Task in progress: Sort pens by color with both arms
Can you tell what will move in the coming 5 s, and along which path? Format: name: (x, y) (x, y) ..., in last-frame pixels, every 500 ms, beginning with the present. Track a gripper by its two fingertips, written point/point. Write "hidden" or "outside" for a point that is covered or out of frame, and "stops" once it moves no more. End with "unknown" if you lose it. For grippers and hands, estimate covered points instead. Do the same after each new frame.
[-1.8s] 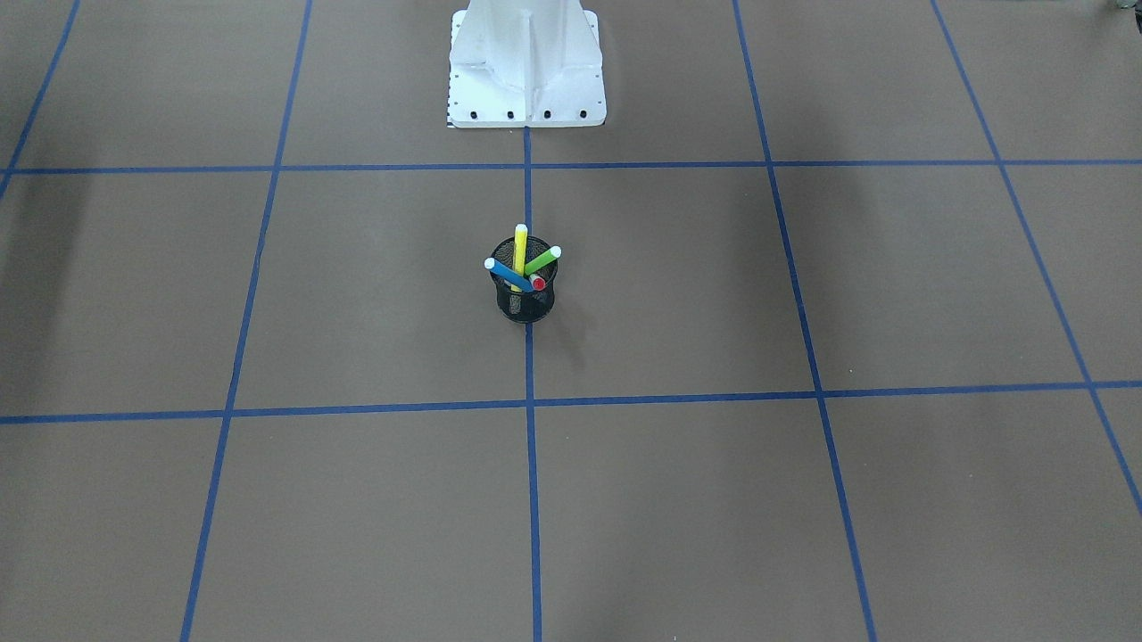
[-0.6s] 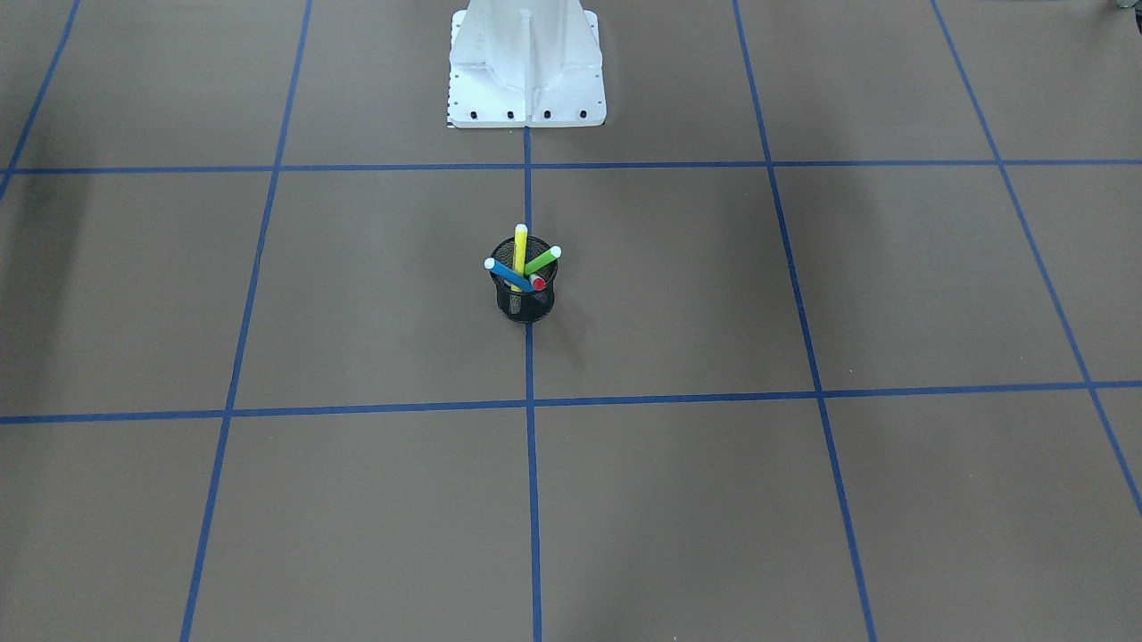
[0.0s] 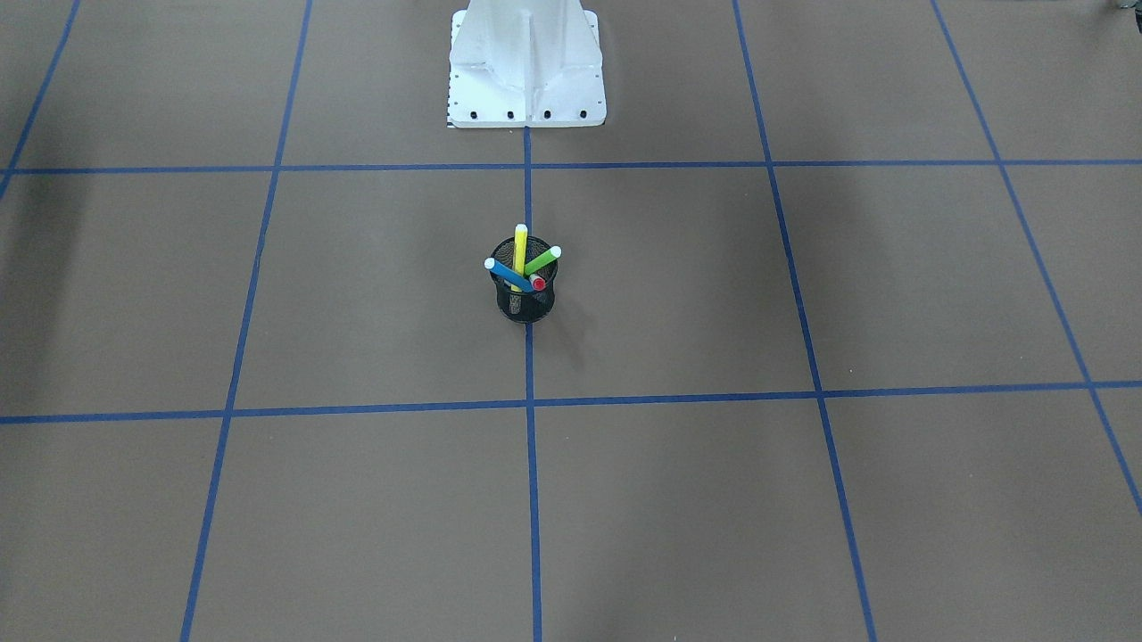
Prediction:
robot's left gripper: outside outside outside outside outside/(1115, 228) outside/(1104, 236) stops
robot's right gripper: outside outside outside (110, 295)/(31, 312) (269, 299)/(196, 306) (389, 284)/(322, 288) (456, 259)/(402, 267) (499, 234)/(452, 244) (512, 233)/(478, 243) (506, 245)/(473, 256) (504, 254)/(472, 264)

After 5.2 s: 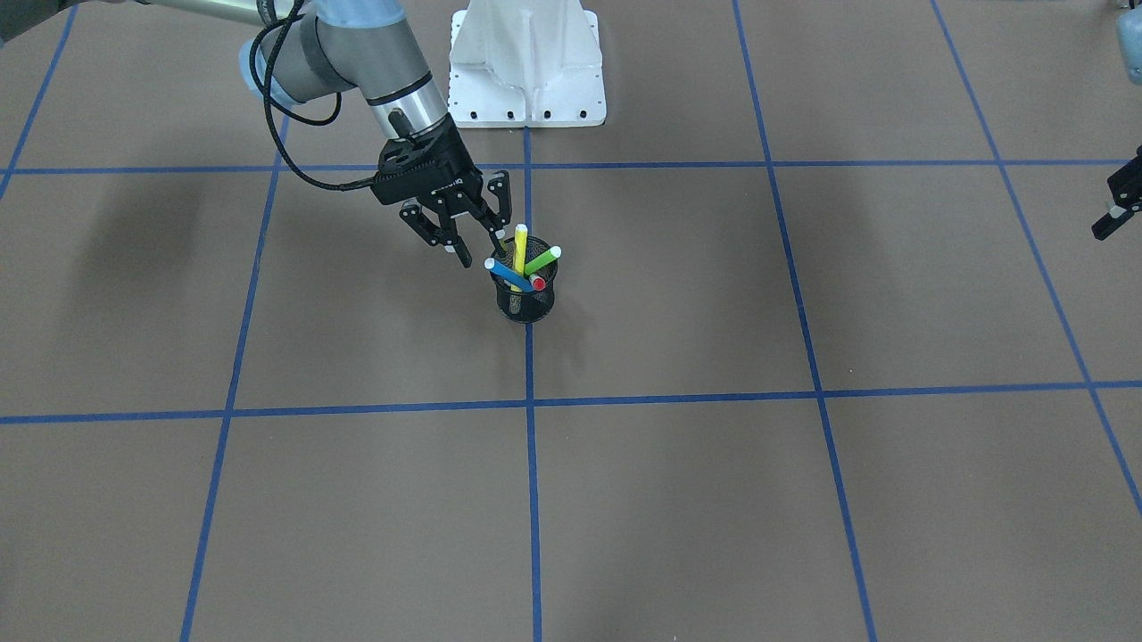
blue pen: (516, 280) (516, 280) (516, 280) (517, 276) (519, 271) (513, 267) (477, 264) (440, 354) (403, 463) (370, 530) (354, 555)
robot's right gripper: (504, 256)/(472, 265) (511, 263)/(481, 271) (509, 269)/(481, 276) (505, 271)/(492, 275) (508, 267)/(495, 270) (502, 254)/(490, 259) (463, 236)/(449, 241) (430, 317)/(414, 318) (405, 431)/(389, 429) (356, 523)/(341, 518) (346, 530)/(332, 524)

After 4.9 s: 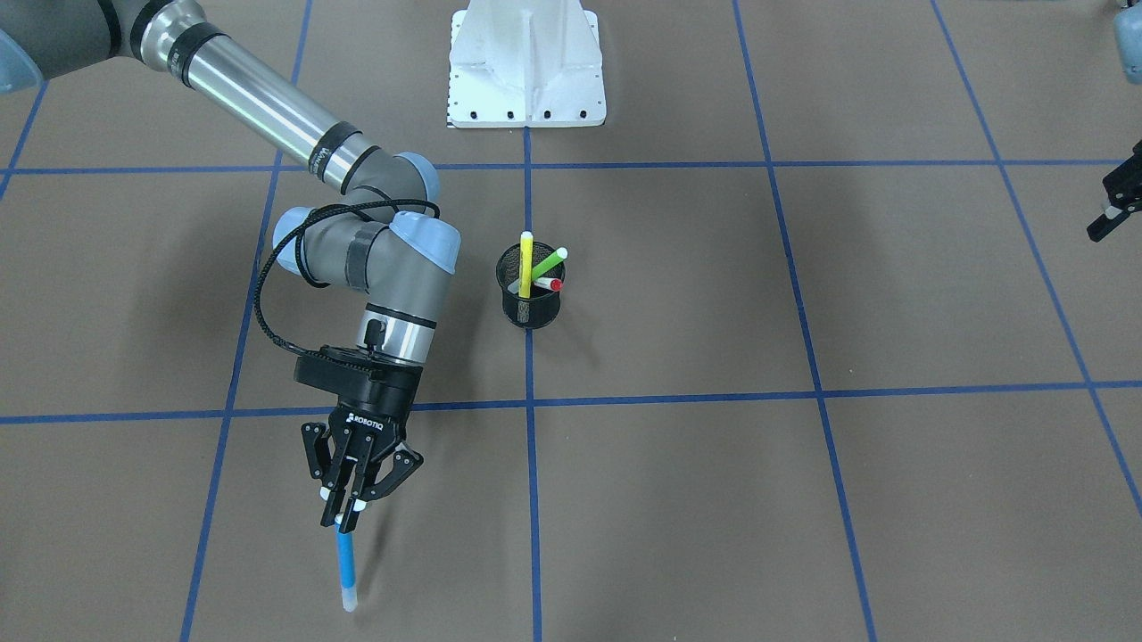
blue pen: (346, 560) (388, 531) (421, 513) (438, 503) stops
robot's left gripper: outside/(1097, 239) outside/(1092, 242) outside/(1091, 242) outside/(1091, 242) outside/(1077, 253) (1070, 308)/(987, 286) (918, 301)/(835, 282) (765, 283)/(685, 275) (655, 286)/(580, 283) (584, 268)/(514, 271) (572, 265)/(512, 267)
robot's right gripper: (343, 534)/(329, 529) (381, 503)/(368, 499) (415, 483)/(401, 479) (439, 474)/(408, 467) (457, 487)/(388, 472) (395, 496)/(318, 482) (253, 448)/(169, 453) (77, 421)/outside outside outside outside

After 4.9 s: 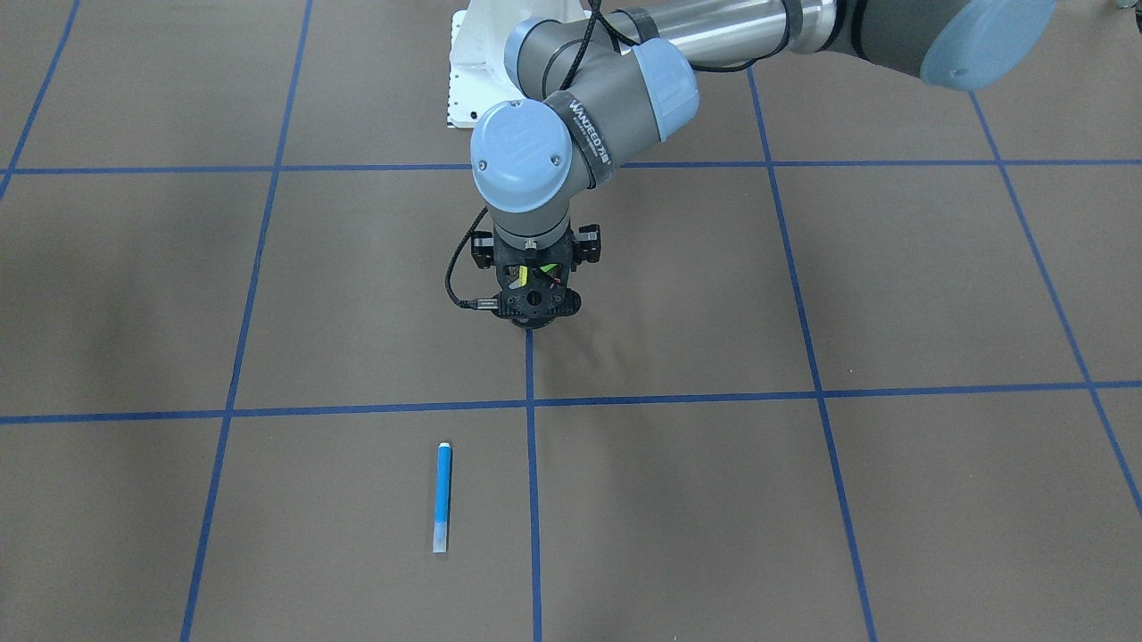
white marker with red cap: (535, 284) hidden hidden hidden hidden hidden hidden hidden hidden (519, 268) (505, 337)
robot's left gripper: (573, 265)/(511, 267) (576, 276)/(522, 276) (579, 284)/(534, 284) (575, 294)/(537, 293) (572, 293)/(537, 293) (567, 292)/(540, 292) (559, 289)/(541, 289) (551, 282)/(537, 282) (532, 253)/(518, 251) (532, 248)/(515, 246) (521, 296)/(504, 293)

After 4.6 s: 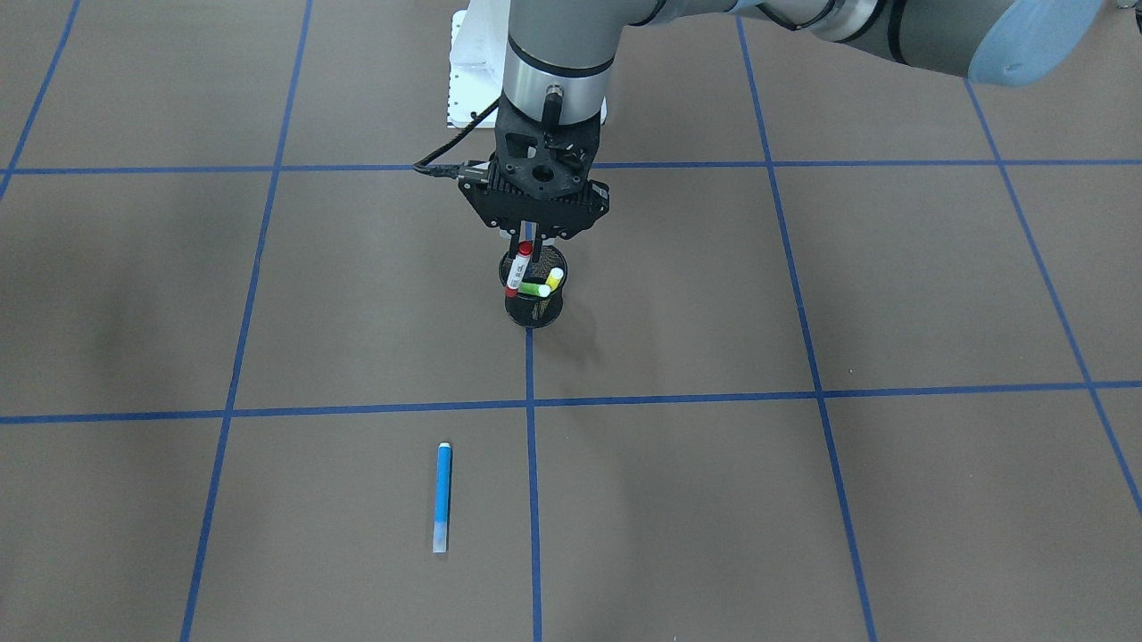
white marker with red cap: (519, 268) (499, 361) (480, 455) (470, 510) (470, 521) (471, 531) (475, 523) (480, 505) stops
robot's left gripper: (532, 257)/(515, 254) (515, 313)/(497, 310) (488, 423)/(470, 420) (489, 495)/(472, 493) (482, 517)/(465, 517) (483, 512)/(468, 511) (478, 485)/(463, 484) (483, 470)/(463, 468) (498, 453)/(421, 443) (510, 448)/(428, 436) (617, 418)/(527, 402)
robot's right gripper: outside outside outside outside outside outside outside outside outside outside (23, 362)/outside

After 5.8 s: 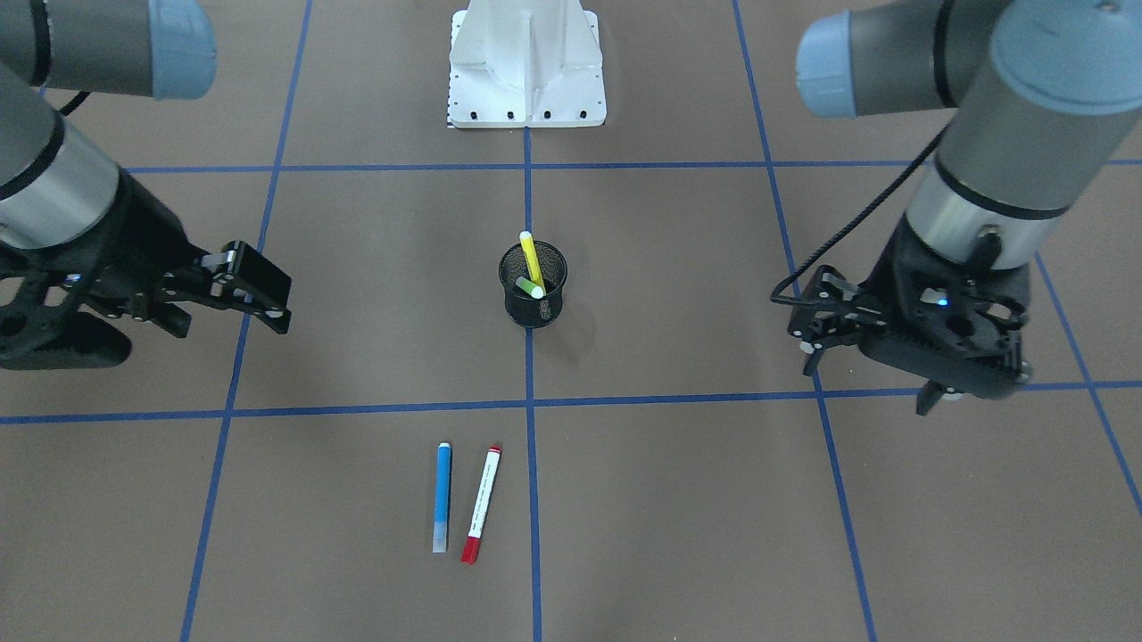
robot's left gripper: (912, 406)/(810, 370) (1012, 410)/(906, 368) (1040, 411)/(930, 369) (1061, 411)/(951, 366) (1069, 411)/(959, 365) (1073, 412)/(962, 365) (1073, 406)/(964, 360) stops
robot's right gripper: (286, 325)/(193, 329) (441, 309)/(349, 304) (514, 307)/(430, 298) (549, 271)/(474, 266) (567, 283)/(498, 279) (566, 293)/(514, 291) (556, 293)/(524, 292) (552, 294)/(521, 293) (544, 292)/(532, 292) (544, 293)/(531, 292) (533, 252)/(518, 252)

